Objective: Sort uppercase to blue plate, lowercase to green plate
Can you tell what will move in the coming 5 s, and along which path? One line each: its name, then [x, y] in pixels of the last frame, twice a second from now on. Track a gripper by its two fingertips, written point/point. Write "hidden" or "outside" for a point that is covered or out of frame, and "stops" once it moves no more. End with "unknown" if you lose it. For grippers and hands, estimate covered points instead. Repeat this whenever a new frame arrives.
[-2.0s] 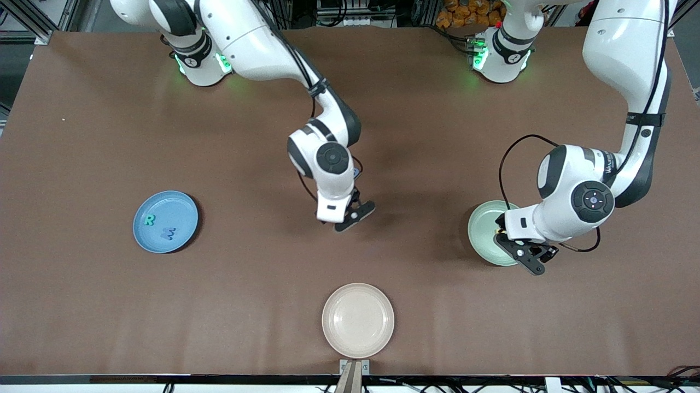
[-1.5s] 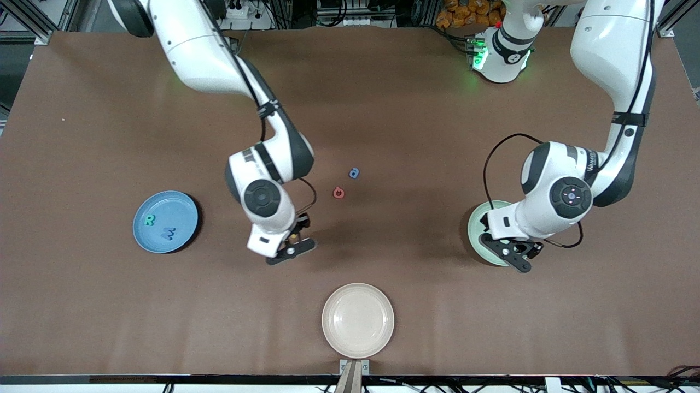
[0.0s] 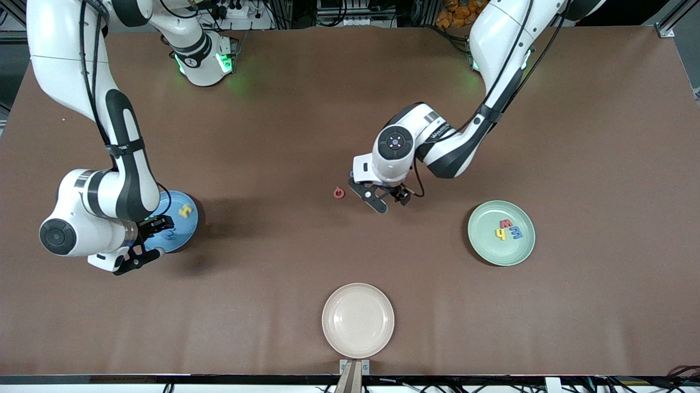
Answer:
robot's left gripper: [374, 180]/[396, 199] [353, 169]/[377, 185] [342, 166]/[366, 179] [343, 168]/[365, 180] [348, 171]/[358, 176] [359, 182]/[366, 185] [423, 217]/[431, 220] [493, 231]/[502, 235] [497, 234]/[517, 244] [504, 229]/[538, 244] [533, 213]/[575, 226]
robot's right gripper: [153, 233]/[170, 226] [149, 235]/[176, 223] [162, 241]/[189, 228] [176, 243]/[204, 231] [182, 242]/[210, 231] [195, 239]/[223, 229] [238, 228]/[267, 221] [291, 209]/[320, 206] [317, 197]/[344, 196] [326, 193]/[354, 191] [324, 193]/[351, 192]

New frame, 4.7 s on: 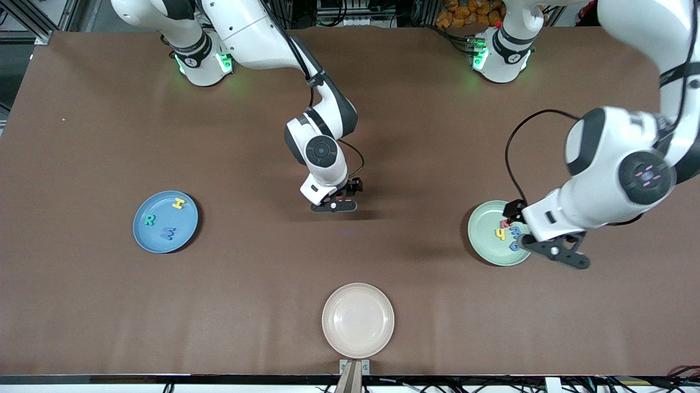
robot's left gripper: [509, 221]/[545, 235] [547, 196]/[593, 209] [576, 171]/[626, 183] [568, 161]/[616, 173] [566, 160]/[613, 172] [557, 158]/[604, 171] [554, 157]/[601, 170] [557, 157]/[604, 170] [557, 157]/[604, 170] [557, 157]/[604, 170] [561, 154]/[608, 166]
robot's right gripper: [325, 193]/[352, 192] [324, 194]/[351, 192] [325, 194]/[352, 193] [326, 194]/[351, 193] [335, 194]/[346, 193] [300, 212]/[311, 211] [225, 236]/[237, 234] [172, 237]/[182, 233] [159, 231]/[181, 223] [129, 229]/[160, 218] [96, 209]/[135, 198]

